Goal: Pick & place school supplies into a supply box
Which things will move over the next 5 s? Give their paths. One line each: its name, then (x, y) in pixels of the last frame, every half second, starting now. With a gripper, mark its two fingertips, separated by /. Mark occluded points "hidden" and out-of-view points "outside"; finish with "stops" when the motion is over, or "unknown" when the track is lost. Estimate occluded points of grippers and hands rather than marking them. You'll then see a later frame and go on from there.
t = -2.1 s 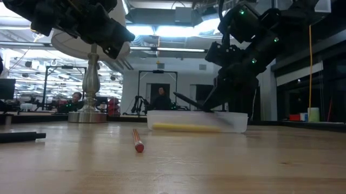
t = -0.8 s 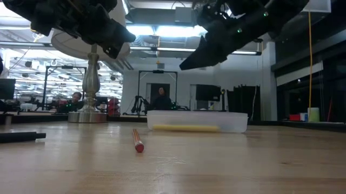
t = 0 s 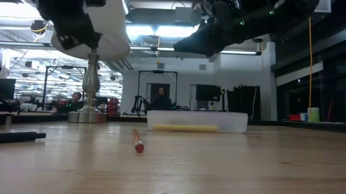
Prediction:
black marker pen: (16, 137) (16, 137) (16, 137) (16, 137) (16, 137) (16, 137) (16, 137) (17, 138) (19, 140) (31, 95) (73, 29)
robot's left gripper: (96, 47)/(96, 47) (8, 44)/(8, 44) outside outside outside outside outside outside outside outside (65, 22)/(64, 20)
robot's right gripper: (174, 47)/(174, 47) (174, 48)/(174, 48) (174, 45)/(173, 45) (177, 50)/(176, 51) (179, 53)/(178, 54) (179, 53)/(179, 54) (180, 52)/(179, 53) (179, 50)/(178, 51) (180, 47)/(179, 49) (190, 35)/(188, 37) (201, 29)/(200, 31)

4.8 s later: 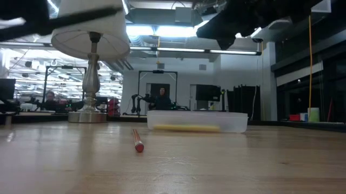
black marker pen: (48, 25) (111, 34) (141, 30) (161, 36) (166, 60) (172, 75) (183, 89) (192, 99) (191, 116) (189, 127) (189, 127)
robot's left gripper: (46, 34)/(45, 32) (112, 36)/(111, 34) (155, 35)/(155, 33) (169, 28)/(168, 28) (167, 62)/(167, 61) (168, 71)/(168, 71) (184, 88)/(184, 88) (191, 100)/(191, 100) (184, 104)/(184, 104) (186, 85)/(185, 84) (166, 52)/(166, 52)
robot's right gripper: (197, 33)/(196, 34) (202, 32)/(202, 34) (202, 42)/(202, 43) (199, 49)/(199, 50) (201, 57)/(202, 57) (207, 64)/(207, 64) (218, 53)/(218, 54) (220, 57)/(220, 57) (216, 50)/(216, 50) (217, 50)/(217, 51) (221, 57)/(221, 58)

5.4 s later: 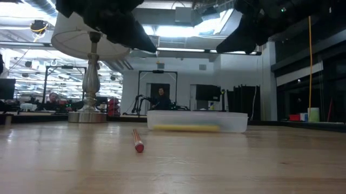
robot's left gripper: (155, 49)/(155, 49) (156, 25)/(156, 25) (153, 24)/(153, 23) (156, 31)/(156, 31) stops
robot's right gripper: (217, 49)/(217, 50) (232, 61)/(232, 62) (287, 67)/(287, 67) outside outside outside outside outside outside outside outside

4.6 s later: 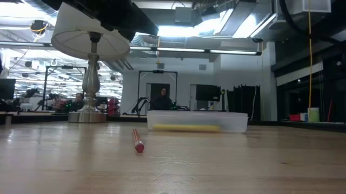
blue pen: hidden hidden hidden hidden hidden hidden (318, 44) (275, 39) (225, 46) (210, 63) (215, 83)
robot's right gripper: outside outside outside outside outside outside (321, 44)/(321, 48) (265, 28)/(265, 31) (213, 41)/(214, 43) (204, 62)/(204, 63) (212, 82)/(212, 82)

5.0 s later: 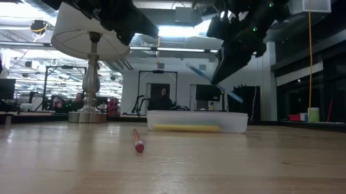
blue pen: (215, 83) (210, 89) (210, 93) (209, 106) (208, 119) (207, 124) stops
robot's left gripper: (158, 33)/(157, 32) (157, 32)/(157, 32) (157, 32)/(157, 32) (157, 32)/(157, 32) (161, 25)/(161, 24) stops
robot's right gripper: (212, 82)/(212, 82) (208, 88)/(207, 88) (206, 92)/(206, 92) (203, 89)/(203, 89) (204, 90)/(204, 90) (205, 91)/(204, 91) (207, 84)/(207, 86) (251, 79)/(253, 81) (324, 83)/(326, 82) outside outside

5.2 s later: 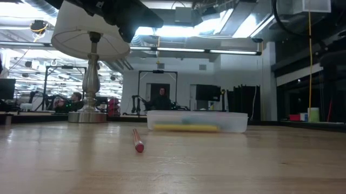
slim dark pen: hidden hidden hidden hidden hidden hidden (334, 135) (332, 135) (330, 135) (323, 135) (322, 135)
robot's right gripper: outside outside outside outside outside outside outside outside outside (329, 134)/(337, 133) (330, 143)/(338, 142)

